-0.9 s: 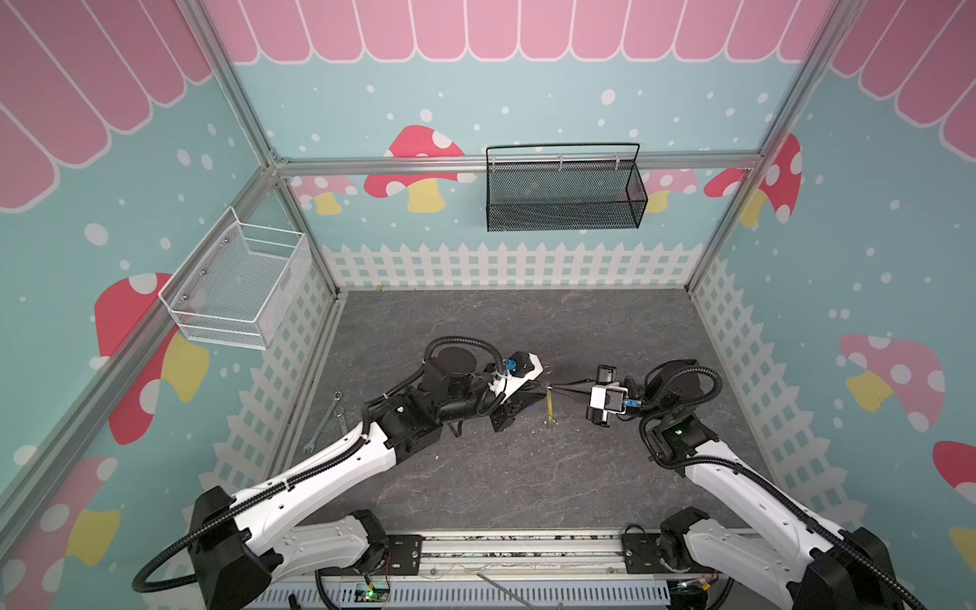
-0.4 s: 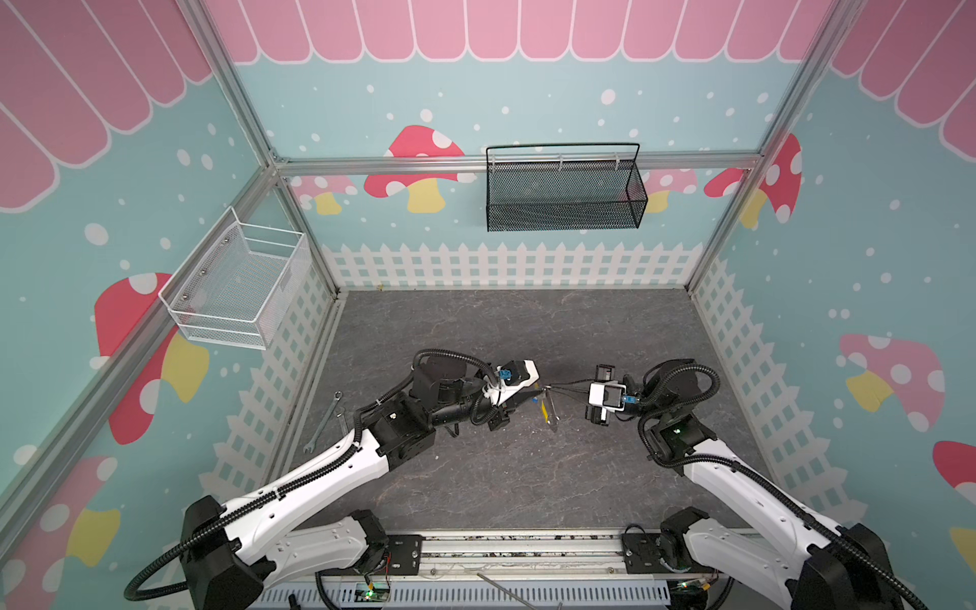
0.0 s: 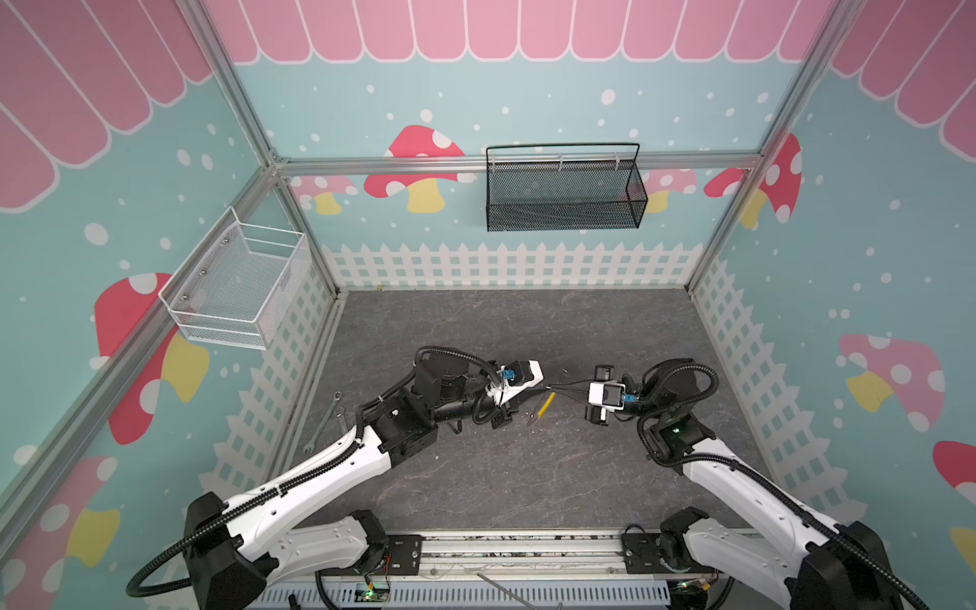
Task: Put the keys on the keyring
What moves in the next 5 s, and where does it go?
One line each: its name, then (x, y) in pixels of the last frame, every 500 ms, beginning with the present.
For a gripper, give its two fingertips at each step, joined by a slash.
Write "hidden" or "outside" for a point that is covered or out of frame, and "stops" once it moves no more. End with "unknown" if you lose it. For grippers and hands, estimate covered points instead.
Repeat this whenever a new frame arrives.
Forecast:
blue-headed key: hidden hidden (531, 400) hidden hidden (543, 396) hidden (544, 381) (546, 381) (546, 383) hidden
robot's left gripper: (543, 382)/(545, 389) (546, 390)/(546, 391) (547, 383)/(547, 384) (550, 384)/(550, 385) (549, 386)/(550, 387) (550, 386)/(550, 387) (543, 374)/(547, 389) (525, 373)/(533, 387) (539, 374)/(546, 388) (543, 382)/(547, 389) (539, 384)/(539, 384)

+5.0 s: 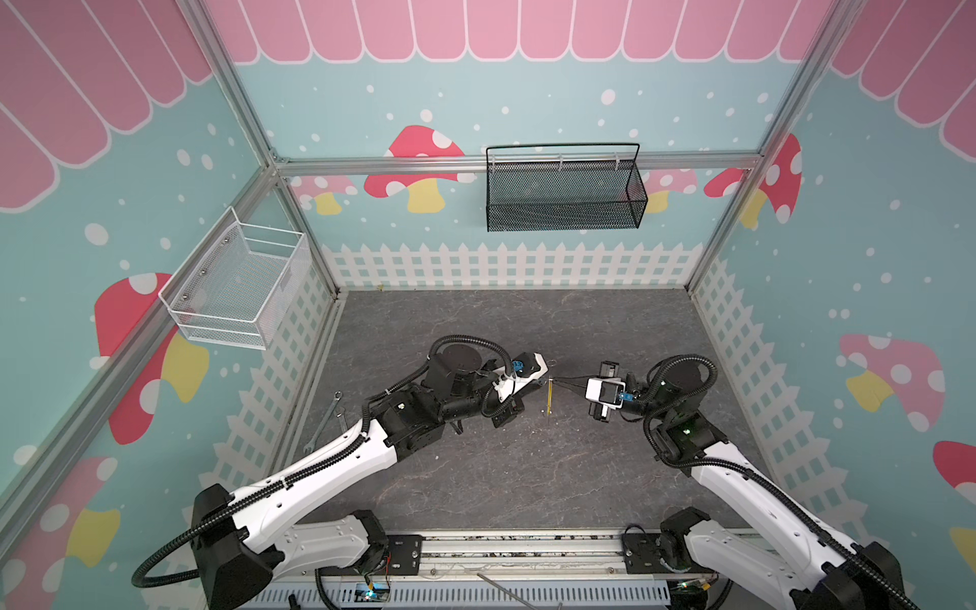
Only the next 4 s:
robot's left gripper: (539, 384)/(539, 384) (535, 386)/(535, 387) (539, 393)/(539, 393) (560, 389)/(560, 390) (549, 384)/(549, 384) (509, 393)/(509, 393) (474, 378)/(498, 400) (367, 379)/(406, 375) (370, 370)/(408, 365)
robot's right gripper: (554, 380)/(554, 380) (552, 385)/(552, 385) (553, 400)/(554, 395) (586, 390)/(602, 371) (591, 390)/(607, 373) (580, 398)/(594, 380) (586, 390)/(609, 371) (622, 374)/(659, 369) (624, 368)/(661, 364)

